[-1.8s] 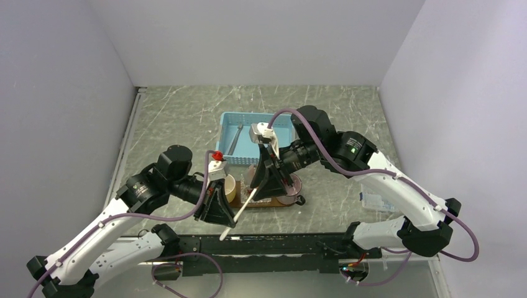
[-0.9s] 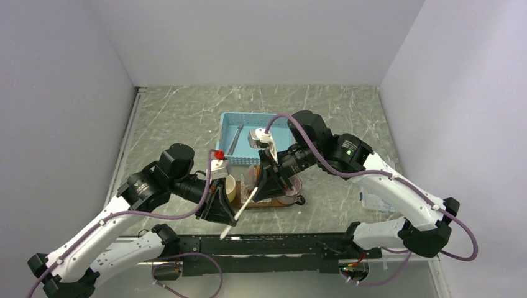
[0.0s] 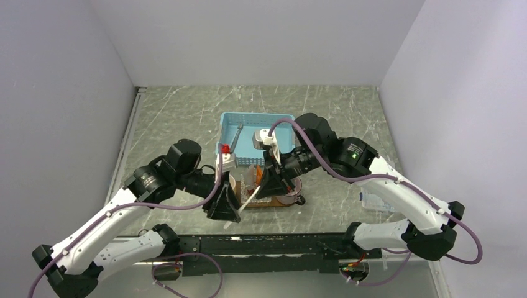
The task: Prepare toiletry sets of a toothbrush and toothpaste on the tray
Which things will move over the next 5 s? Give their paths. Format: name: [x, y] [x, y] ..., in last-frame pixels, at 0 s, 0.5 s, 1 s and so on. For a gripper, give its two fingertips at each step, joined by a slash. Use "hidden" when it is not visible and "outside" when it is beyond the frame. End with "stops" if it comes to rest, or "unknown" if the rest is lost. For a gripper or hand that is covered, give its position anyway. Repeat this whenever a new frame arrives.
white toothbrush: [244, 205] [257, 192] [267, 180] [268, 179] [268, 182] [268, 186] [267, 187] [267, 187] [266, 189] [266, 192] [265, 194]
robot's left gripper: [240, 207]/[240, 219] [225, 179]/[235, 192] [204, 173]/[221, 184] [190, 173]/[209, 182] stops
robot's right gripper: [256, 195]/[256, 193] [266, 185]/[267, 183] [275, 176]/[277, 174] [273, 176]/[275, 174] [273, 184]/[275, 182] [271, 184]/[273, 183] [270, 185]/[272, 184] [269, 186]/[271, 185] [269, 186]/[271, 185] [267, 187]/[271, 185] [268, 182]/[273, 179]

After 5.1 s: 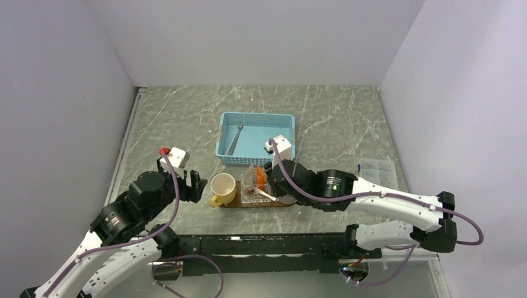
robot's left gripper: [187, 171]/[207, 180] [188, 171]/[210, 180] [199, 150]/[223, 159] [214, 129]/[237, 136] [231, 130]/[245, 134] [236, 140]/[245, 142] [235, 144]/[244, 146] [234, 142]/[242, 144] [235, 139]/[243, 140] [233, 143]/[241, 144] [236, 144]/[237, 144]
robot's right gripper: [268, 179]/[273, 176] [271, 155]/[277, 152] [277, 145]/[284, 142] [283, 151]/[290, 148] [285, 154]/[292, 151] [287, 158]/[294, 155] [287, 161]/[294, 158] [287, 163]/[293, 160] stops

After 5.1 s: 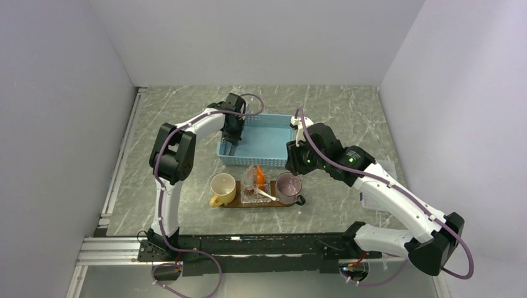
gray toothbrush: [236, 141] [236, 138] [236, 125] [236, 114] [236, 133] [231, 149] [228, 158] [230, 161] [235, 171] [244, 187] [248, 202]
robot's left gripper: [237, 144]/[237, 144] [238, 138]/[238, 138] [237, 118]/[237, 118] [237, 114]/[237, 114] [239, 135]/[239, 135] [231, 151]/[231, 151] [232, 160]/[232, 160] [232, 161]/[232, 161] [226, 163]/[232, 169] [221, 167]/[229, 177] [223, 179]/[228, 194]
robot's right gripper: [287, 166]/[293, 163] [287, 166]/[294, 163] [286, 165]/[292, 162] [274, 156]/[281, 151] [251, 163]/[258, 157] [232, 174]/[239, 167] [223, 177]/[228, 171] [226, 175]/[226, 174] [233, 182]/[234, 181] [250, 201]/[250, 200] [256, 216]/[256, 215]

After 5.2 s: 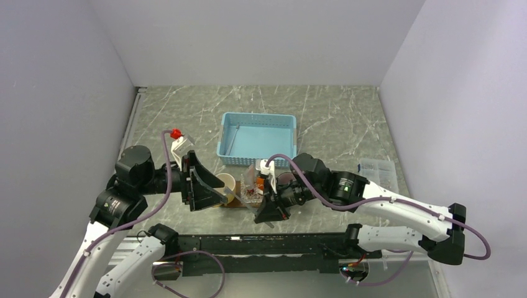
gray toothbrush: [247, 206] [246, 207] [244, 209] [242, 209] [237, 201] [235, 197] [236, 191] [238, 182] [240, 182] [242, 184] [243, 186]
robot's left gripper: [224, 183]/[227, 198] [226, 191]/[227, 201] [226, 195]/[227, 200] [227, 197]/[227, 197] [225, 192]/[225, 192] [221, 189]/[221, 189] [228, 185]/[228, 185] [230, 174]/[230, 175] [234, 177]/[235, 177] [237, 180]/[237, 180] [238, 182]/[239, 183]
robot's right gripper: [255, 219]/[255, 217] [250, 220]/[250, 218] [250, 220]/[250, 218] [250, 220]/[250, 219] [256, 211]/[260, 196] [261, 203]/[268, 189] [267, 198]/[276, 185] stops

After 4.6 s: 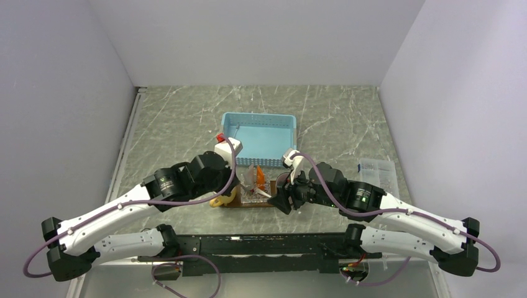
gray toothbrush: [242, 184] [244, 187] [244, 187] [244, 187] [245, 188] [245, 191] [245, 193] [246, 195] stops
robot's left gripper: [237, 180]/[238, 181] [238, 182]/[239, 183] [239, 181]/[240, 182] [240, 181]/[240, 181] [240, 184]/[243, 185] [241, 184]/[243, 185] [242, 189]/[244, 190] stops

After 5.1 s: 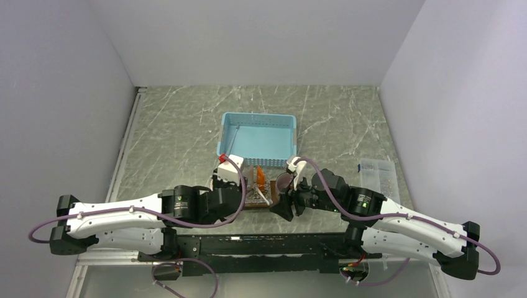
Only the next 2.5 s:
robot's left gripper: [233, 185]/[246, 190] [220, 170]/[241, 178] [191, 150]/[216, 155] [165, 139]/[193, 139] [153, 137]/[181, 134] [147, 141]/[175, 136]
robot's right gripper: [270, 207]/[279, 195] [266, 187]/[280, 174] [288, 149]/[313, 142] [322, 129]/[347, 132] [331, 122]/[355, 129] [332, 122]/[356, 129]

